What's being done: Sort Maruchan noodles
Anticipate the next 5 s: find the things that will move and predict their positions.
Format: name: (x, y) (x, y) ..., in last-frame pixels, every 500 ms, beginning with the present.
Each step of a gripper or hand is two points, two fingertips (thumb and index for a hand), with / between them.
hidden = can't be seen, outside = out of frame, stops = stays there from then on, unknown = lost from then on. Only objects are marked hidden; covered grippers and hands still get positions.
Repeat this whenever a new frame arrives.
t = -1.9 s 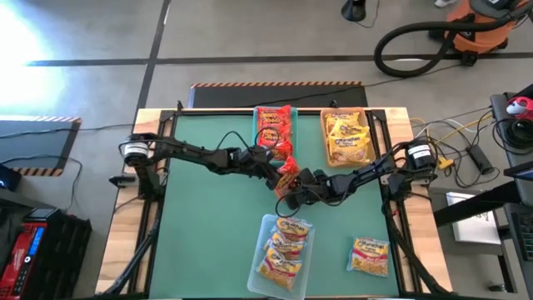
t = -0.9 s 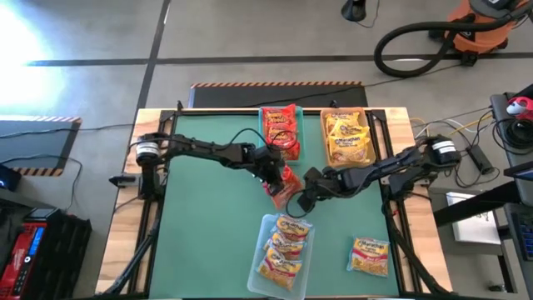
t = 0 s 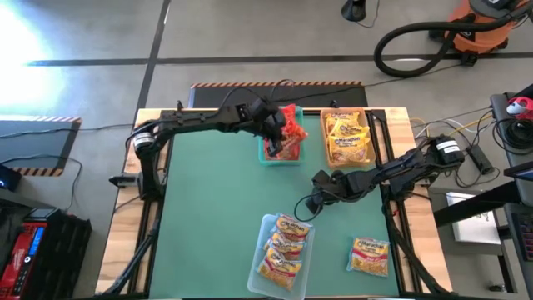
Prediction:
red noodle packet: (287, 138) (282, 144) (280, 146) (279, 147) stops
yellow and pink noodle packet: (369, 256) (369, 256) (369, 256) (369, 256) (369, 256) (369, 256) (369, 256) (368, 256) (351, 241) (320, 202) (309, 184)
robot's left gripper: (284, 135)/(285, 139) (274, 146)/(274, 149) (273, 142)/(275, 147) (273, 140)/(276, 149) (268, 127)/(273, 137) (276, 134)/(281, 143) (292, 148)/(296, 155) (291, 167)/(294, 177) (278, 173)/(282, 182) stops
robot's right gripper: (312, 194)/(316, 190) (312, 194)/(316, 190) (313, 200)/(317, 196) (313, 198)/(317, 193) (327, 230)/(331, 227) (354, 262)/(359, 258) (370, 273)/(374, 268) (370, 271)/(374, 265) (354, 258)/(357, 252) (317, 213)/(321, 208) (308, 199)/(312, 194)

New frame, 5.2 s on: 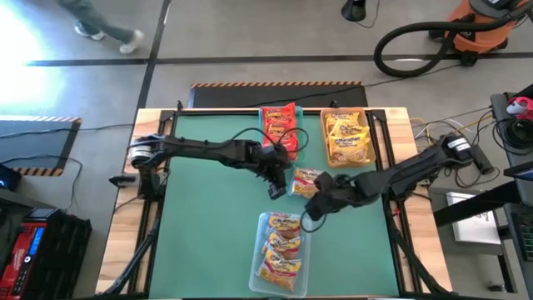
robot's left gripper: (281, 174)/(285, 185) (290, 178)/(293, 188) (287, 182)/(293, 189) (290, 178)/(298, 184) (285, 182)/(294, 187) (282, 185)/(292, 188) (284, 185)/(294, 187) (291, 186)/(300, 188) (293, 188)/(299, 190) (298, 187)/(301, 189) (303, 191)/(306, 193)
robot's right gripper: (309, 199)/(314, 195) (313, 196)/(319, 194) (316, 198)/(322, 196) (317, 200)/(322, 196) (320, 200)/(323, 194) (313, 199)/(316, 194) (313, 200)/(316, 194) (312, 200)/(315, 194) (315, 200)/(317, 194) (323, 204)/(327, 199) (320, 200)/(324, 195)

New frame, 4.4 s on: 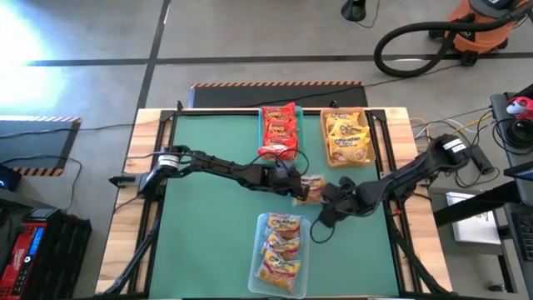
yellow and pink noodle packet: (310, 189) (312, 188) (314, 187) (315, 186) (314, 182) (313, 179) (310, 183) (301, 217) (293, 252) (288, 274) (287, 278)
robot's left gripper: (296, 188)/(300, 189) (301, 188)/(304, 190) (304, 197)/(308, 200) (303, 191)/(310, 198) (303, 192)/(308, 197) (304, 196)/(304, 196) (298, 181)/(298, 181) (273, 221)/(273, 221) (272, 263)/(272, 263) (271, 280)/(271, 280) (271, 277)/(272, 281)

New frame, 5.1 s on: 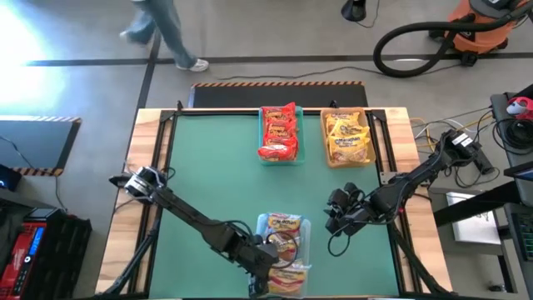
robot's left gripper: (269, 275)/(270, 281) (258, 242)/(260, 249) (237, 199)/(239, 206) (225, 176)/(227, 182) (217, 154)/(220, 159) (207, 152)/(210, 157) (213, 162)/(215, 166) stops
robot's right gripper: (324, 211)/(327, 205) (327, 213)/(328, 206) (328, 172)/(331, 167) (335, 153)/(338, 151) (336, 158)/(338, 156) stops

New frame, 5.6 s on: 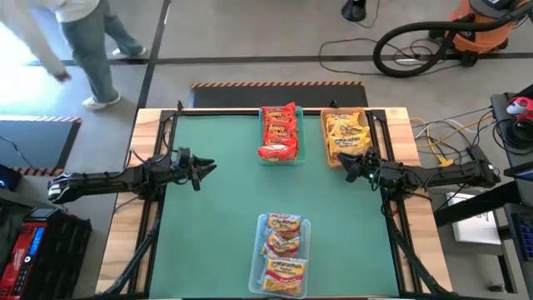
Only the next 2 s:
dark floor mat with striped edges: (35, 146) (35, 146) (35, 145) (33, 140) (24, 118)
human hand: (62, 83)/(68, 82) (65, 96)/(71, 97) (68, 110)/(74, 112) (62, 112)/(69, 116) (30, 78)/(37, 82)

